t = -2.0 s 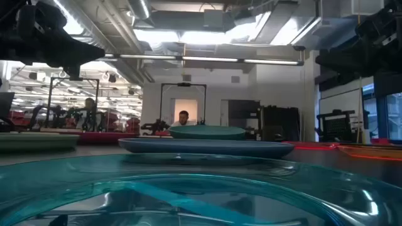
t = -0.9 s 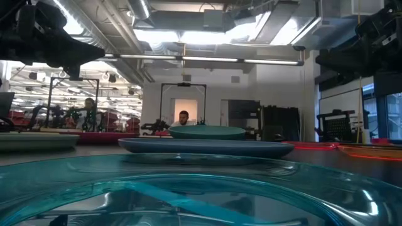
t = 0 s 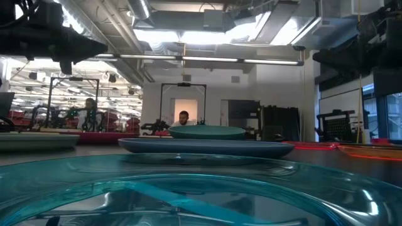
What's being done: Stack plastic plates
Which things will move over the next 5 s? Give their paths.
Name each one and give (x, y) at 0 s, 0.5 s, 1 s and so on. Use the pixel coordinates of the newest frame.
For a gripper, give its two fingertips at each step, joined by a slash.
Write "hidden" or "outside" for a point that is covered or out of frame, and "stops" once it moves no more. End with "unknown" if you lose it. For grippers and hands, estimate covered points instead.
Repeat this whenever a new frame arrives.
dark green plate: (207, 132) (207, 132) (207, 132) (207, 132) (209, 132) (216, 132) (222, 131) (208, 109) (203, 110) (208, 132) (210, 134)
left gripper: (108, 47)/(107, 50) (108, 40)/(106, 43) (108, 34)/(107, 37) (107, 28)/(106, 31) (107, 27)/(106, 30) (107, 26)/(106, 29) (107, 24)/(106, 28) (107, 20)/(105, 23) (107, 18)/(105, 21) (109, 24)/(108, 27) (118, 54)/(118, 56)
right gripper: (313, 55)/(314, 58) (300, 58)/(301, 62) (266, 77)/(268, 80) (238, 101)/(241, 102) (231, 121)/(235, 120) (230, 128)/(234, 125) (229, 135)/(232, 130) (229, 108)/(232, 103) (240, 102)/(244, 99) (242, 91)/(252, 91) (234, 55)/(231, 51)

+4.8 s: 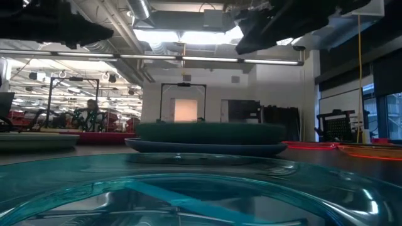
dark red plate: (98, 138) (98, 138) (98, 138) (98, 138) (103, 135) (150, 113) (176, 111) (195, 116) (210, 122) (215, 123) (216, 124)
pale green plate: (33, 142) (33, 142) (33, 142) (33, 142) (33, 142) (33, 142) (33, 142) (33, 142) (33, 142) (33, 142) (49, 141)
left gripper: (113, 31)/(112, 35) (124, 87)/(126, 86) (117, 122)/(121, 121) (112, 139)/(115, 135) (113, 139)/(115, 135) (149, 108)/(152, 105) (160, 90)/(162, 87) (162, 77)/(164, 74) (119, 97)/(123, 95) (63, 135)/(69, 131) (55, 150)/(60, 144)
right gripper: (238, 54)/(236, 50) (227, 57)/(224, 53) (227, 60)/(225, 56) (227, 60)/(225, 56) (227, 60)/(224, 56) (226, 58)/(223, 54) (225, 57)/(223, 53) (225, 57)/(223, 53) (223, 64)/(221, 59) (221, 67)/(219, 62) (221, 67)/(219, 62)

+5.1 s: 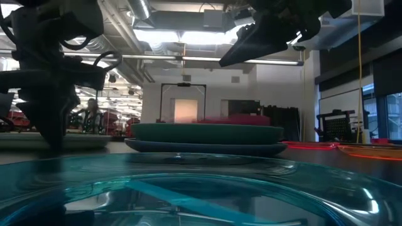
pale green plate: (53, 141) (106, 112) (159, 92) (194, 98) hidden hidden hidden hidden hidden hidden hidden
translucent orange plate: (378, 152) (378, 152) (378, 152) (378, 152) (378, 152) (378, 152) (378, 152) (378, 152) (376, 152) (342, 141) (274, 111)
left gripper: (55, 153)/(60, 146) (103, 111)/(106, 106) (146, 83)/(149, 79) (172, 95)/(176, 90) (173, 88)/(177, 83) (154, 70)/(158, 65) (154, 77)/(156, 72) stops
right gripper: (221, 67)/(219, 62) (221, 66)/(218, 62) (211, 47)/(209, 43) (206, 32)/(204, 28) (212, 34)/(209, 30) (255, 72)/(252, 68) (328, 121)/(324, 118) (351, 142)/(347, 137) (368, 158)/(363, 153) (340, 140)/(336, 137) (279, 99)/(275, 95)

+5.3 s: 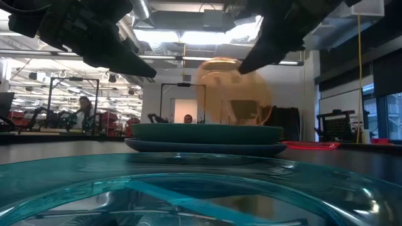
translucent orange plate: (234, 93) (214, 107) hidden hidden hidden hidden hidden hidden hidden hidden hidden
translucent pink plate: (308, 146) (308, 146) (308, 146) (308, 146) (308, 146) (304, 145) (299, 144) (285, 137) (243, 110) (216, 97) (212, 116)
right gripper: (242, 74)/(239, 70) (222, 98)/(219, 93) (238, 98)/(233, 94) (260, 110)/(255, 106) (281, 132)/(276, 129) (290, 141)/(285, 138) (290, 140)/(286, 137) (281, 131)/(278, 128) (248, 93)/(245, 89) (231, 78)/(227, 74) (227, 99)/(223, 94)

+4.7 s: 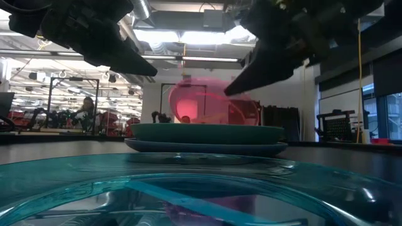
translucent pink plate: (215, 107) (210, 121) hidden hidden hidden hidden hidden hidden hidden hidden hidden
translucent green plate: hidden hidden hidden hidden hidden hidden hidden hidden (288, 88) (226, 98) (207, 111)
left gripper: (155, 76)/(157, 72) (155, 76)/(157, 72) (154, 77)/(156, 72) (144, 64)/(147, 59) (135, 54)/(139, 49) (135, 56)/(138, 50) (134, 58)/(137, 52) (133, 59)/(136, 53) (132, 61)/(135, 55) (131, 63)/(135, 57) (130, 66)/(133, 60)
right gripper: (227, 96)/(224, 92) (227, 101)/(222, 96) (242, 80)/(238, 76) outside outside outside outside outside (307, 87)/(303, 82) (257, 95)/(254, 91) (241, 116)/(237, 108)

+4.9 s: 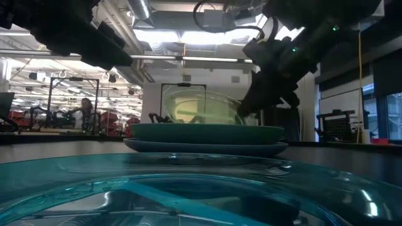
translucent teal plate: (192, 198) (192, 198) (192, 198) (192, 198) (192, 198) (192, 198) (200, 195) (211, 153) (210, 121) (202, 111) hidden
right gripper: (241, 117)/(237, 112) (240, 109)/(234, 94) (252, 96)/(249, 82) (250, 124)/(255, 111) (248, 151)/(262, 139) (243, 173)/(269, 167) (232, 170)/(255, 174) (226, 118)/(229, 116) (221, 88)/(217, 83) (215, 94)/(212, 90) (221, 115)/(217, 112)

